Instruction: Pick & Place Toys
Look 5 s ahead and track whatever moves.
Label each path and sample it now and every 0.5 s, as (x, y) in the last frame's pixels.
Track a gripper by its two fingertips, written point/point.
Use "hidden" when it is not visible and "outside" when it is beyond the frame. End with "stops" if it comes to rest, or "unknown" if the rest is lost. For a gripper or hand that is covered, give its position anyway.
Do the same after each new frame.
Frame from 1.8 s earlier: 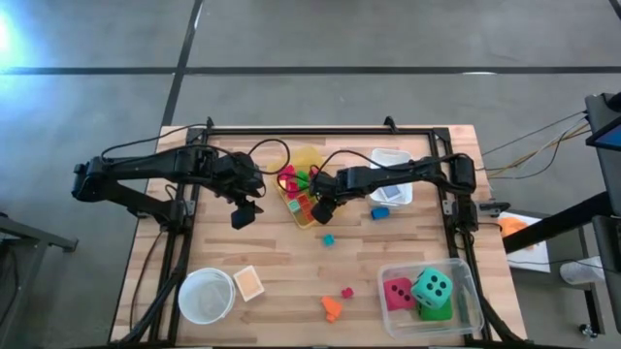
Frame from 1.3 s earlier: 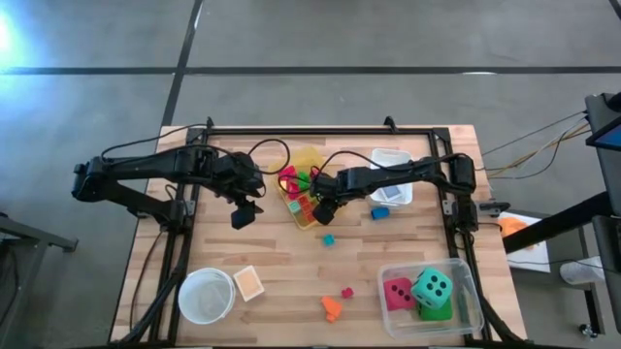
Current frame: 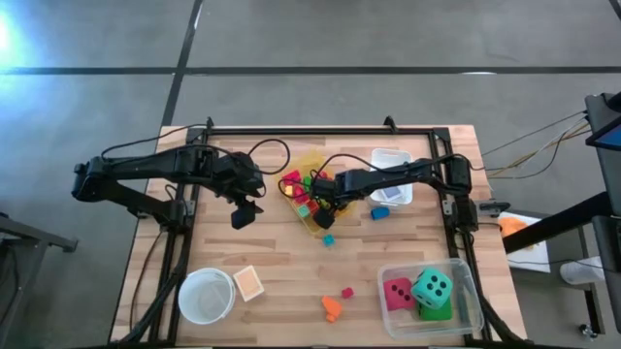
robot's left gripper: (260, 197)/(262, 212) (260, 197)/(262, 212) (264, 196)/(266, 210) (272, 201)/(273, 214) (277, 226)/(276, 240) (272, 266)/(264, 282) (265, 284)/(254, 298) (266, 285)/(260, 302) (267, 270)/(264, 287) (262, 252)/(270, 273) (259, 255)/(268, 278)
robot's right gripper: (324, 214)/(336, 199) (326, 212)/(337, 196) (324, 214)/(335, 195) (326, 234)/(336, 212) (331, 245)/(340, 222) (333, 244)/(342, 221) (335, 243)/(344, 221) (343, 248)/(352, 225) (349, 255)/(358, 231) stops

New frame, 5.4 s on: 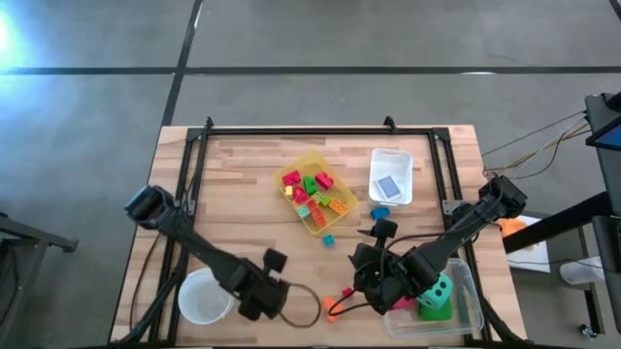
orange playing card box: hidden (248, 283) (248, 282) (247, 282) (246, 281) (246, 281) (246, 280) (246, 280) (247, 281) (268, 268) (289, 256)
white round cup: (207, 296) (206, 295) (201, 292) (198, 286) (194, 280) stops
robot's left gripper: (279, 271)/(268, 295) (273, 289)/(256, 310) (264, 287)/(247, 307) (261, 285)/(240, 300) (261, 279)/(242, 295) (261, 279)/(243, 295) (261, 280)/(243, 295) (260, 282)/(244, 294) (270, 285)/(256, 301) (284, 260)/(280, 283) (291, 235)/(291, 262)
robot's right gripper: (350, 255)/(359, 231) (350, 255)/(359, 231) (350, 255)/(359, 231) (350, 256)/(359, 232) (350, 256)/(359, 232) (350, 256)/(359, 232) (350, 256)/(359, 232) (350, 256)/(359, 232) (350, 256)/(358, 232) (345, 260)/(352, 235) (318, 263)/(329, 236)

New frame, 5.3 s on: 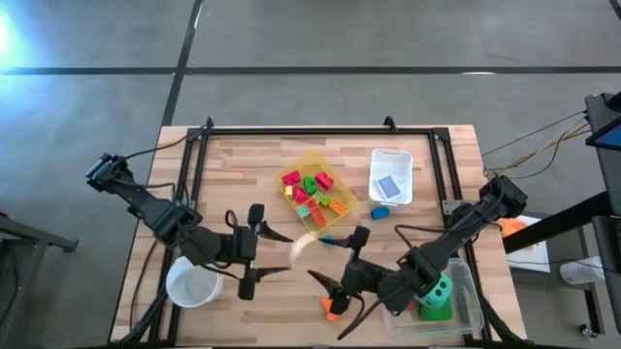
robot's left gripper: (294, 241)/(292, 268) (293, 241)/(293, 245) (288, 238)/(288, 240) (280, 235)/(281, 237) (279, 236)/(280, 244) (292, 244)/(281, 265) (298, 255)/(277, 267) (305, 260)/(283, 271) (306, 262)/(283, 267) (307, 263)/(284, 265) (299, 267)/(275, 270)
robot's right gripper: (309, 269)/(319, 239) (308, 265)/(318, 236) (310, 263)/(318, 235) (310, 265)/(319, 237) (314, 266)/(322, 238) (330, 268)/(338, 241) (341, 280)/(346, 253) (342, 284)/(346, 257) (345, 288)/(346, 261) stops

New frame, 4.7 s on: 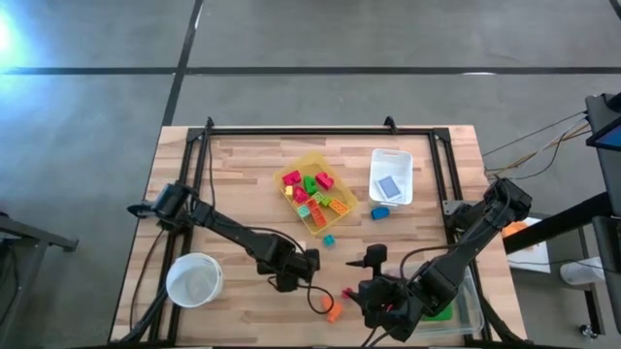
orange playing card box: hidden hidden (290, 256) (290, 256) hidden hidden hidden hidden (295, 234) (298, 213) (295, 205)
robot's left gripper: (307, 263)/(284, 265) (292, 269)/(268, 273) (294, 268)/(270, 269) (294, 267)/(271, 268) (291, 264)/(272, 263) (292, 262)/(274, 264) (294, 260)/(278, 272) (304, 262)/(291, 280) (310, 236)/(305, 261) (305, 194)/(304, 220) (298, 182)/(292, 209)
robot's right gripper: (346, 292)/(347, 264) (346, 291)/(347, 264) (346, 291)/(347, 264) (346, 292)/(347, 264) (346, 292)/(347, 264) (346, 292)/(347, 264) (346, 292)/(347, 264) (345, 292)/(347, 264) (343, 290)/(345, 262) (324, 257)/(335, 233) (304, 233)/(319, 208)

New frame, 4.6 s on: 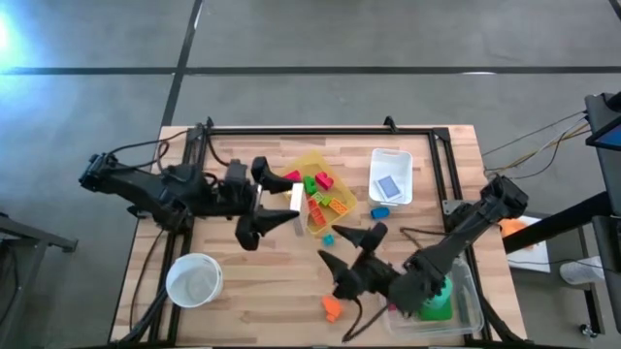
orange playing card box: (299, 208) (294, 205) (293, 191) (296, 187) (298, 178) (292, 180) (300, 175) (315, 158) (328, 139) hidden hidden
robot's left gripper: (303, 188)/(301, 214) (297, 180)/(291, 207) (293, 157)/(288, 182) (299, 159)/(292, 185) (298, 158)/(290, 183) (301, 161)/(292, 189) (290, 160)/(285, 193) (260, 144)/(263, 173) (258, 152)/(264, 179) (256, 158)/(263, 185) (256, 172)/(263, 199)
robot's right gripper: (321, 250)/(333, 226) (301, 231)/(316, 206) (294, 224)/(312, 199) (290, 203)/(310, 179) (294, 191)/(303, 180) (298, 187)/(302, 182) (297, 187)/(301, 182) (311, 177)/(314, 173) (327, 151)/(330, 146) (353, 143)/(356, 139) (375, 163)/(378, 160)

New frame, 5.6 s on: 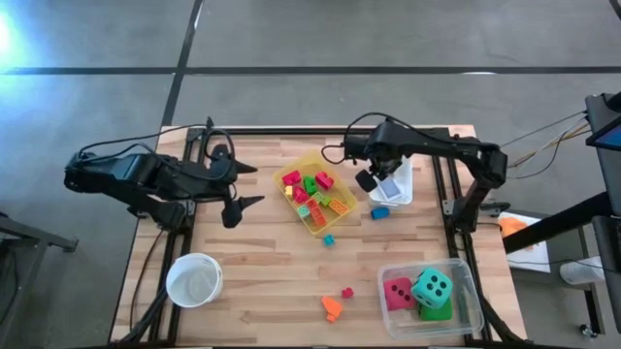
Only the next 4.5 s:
robot's right gripper: (385, 172)/(388, 170) (387, 175)/(389, 172) (386, 172)/(388, 169) (385, 177)/(386, 174) (384, 179)/(386, 176) (379, 185)/(385, 176) (378, 187)/(385, 176) (379, 186)/(387, 175) (378, 219)/(377, 204) (371, 238)/(371, 223)

